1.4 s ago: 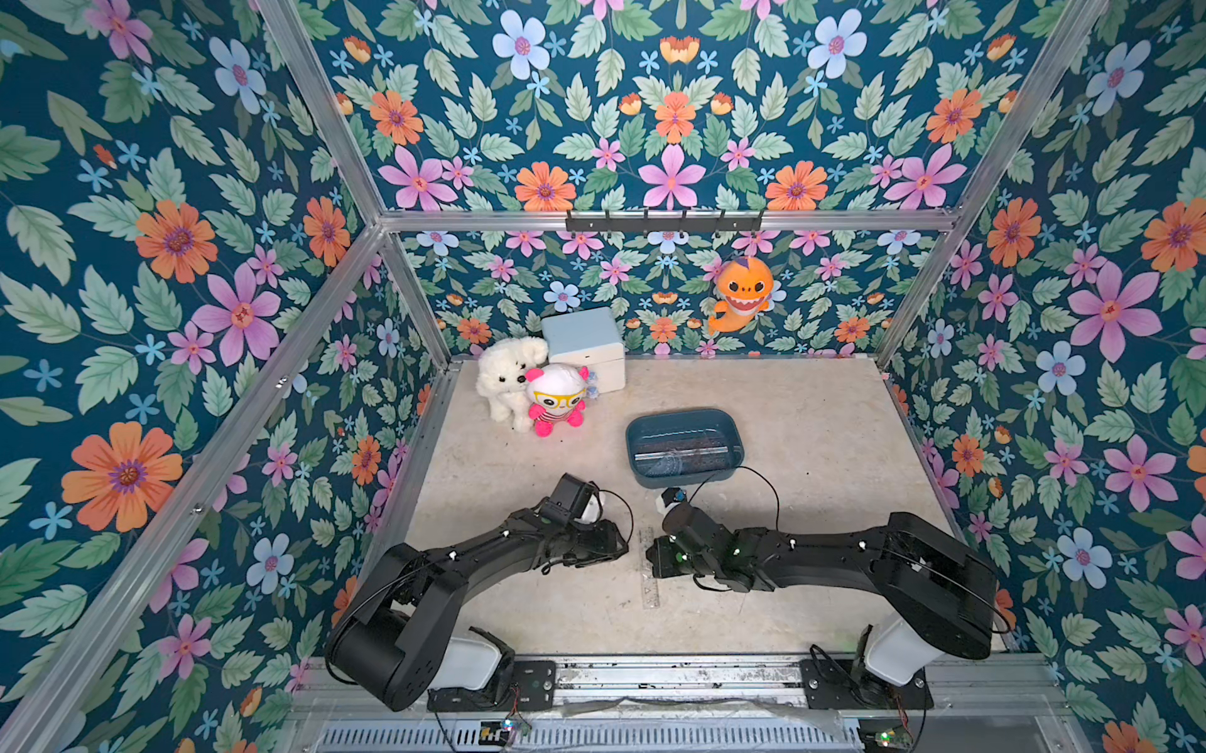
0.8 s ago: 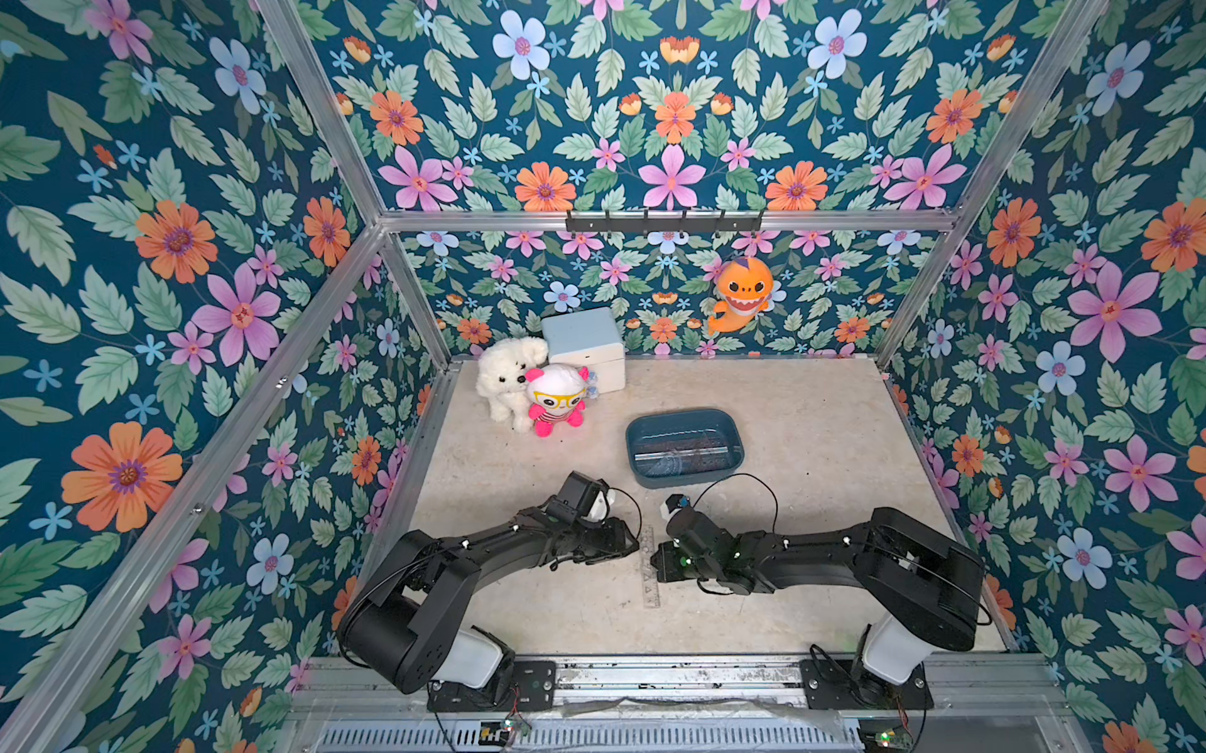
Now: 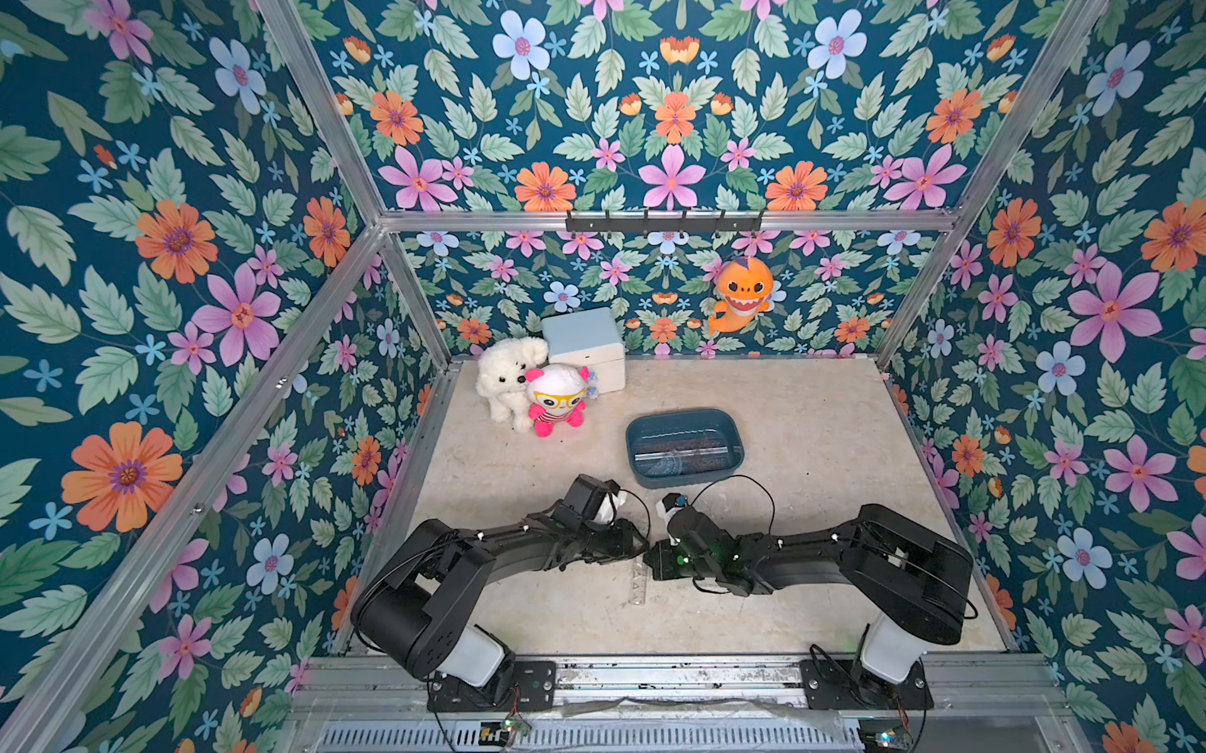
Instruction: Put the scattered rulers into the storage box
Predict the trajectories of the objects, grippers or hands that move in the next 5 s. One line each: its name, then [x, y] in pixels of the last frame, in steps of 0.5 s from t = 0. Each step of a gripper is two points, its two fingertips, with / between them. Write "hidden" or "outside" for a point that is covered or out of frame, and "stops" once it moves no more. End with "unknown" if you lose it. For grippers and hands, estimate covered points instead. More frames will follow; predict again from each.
clear plastic ruler: [641, 565] [641, 563] [653, 549] [665, 535] [674, 524] [674, 508] [681, 442] [684, 447] stops
left gripper: [646, 550]/[643, 540] [646, 552]/[643, 544] [660, 539]/[656, 531] [673, 526]/[670, 518] [685, 515]/[681, 508] [678, 503]/[675, 494] [635, 457]/[634, 441] [619, 455]/[617, 434] [596, 466]/[589, 446] [567, 484]/[557, 469] [545, 487]/[543, 469]
right gripper: [648, 567]/[644, 555] [650, 567]/[644, 557] [666, 539]/[664, 532] [681, 512]/[684, 506] [693, 489]/[699, 486] [697, 477]/[702, 473] [711, 427]/[713, 420] [705, 415]/[704, 405] [724, 433]/[722, 415] [781, 477]/[783, 450] [813, 488]/[820, 457]

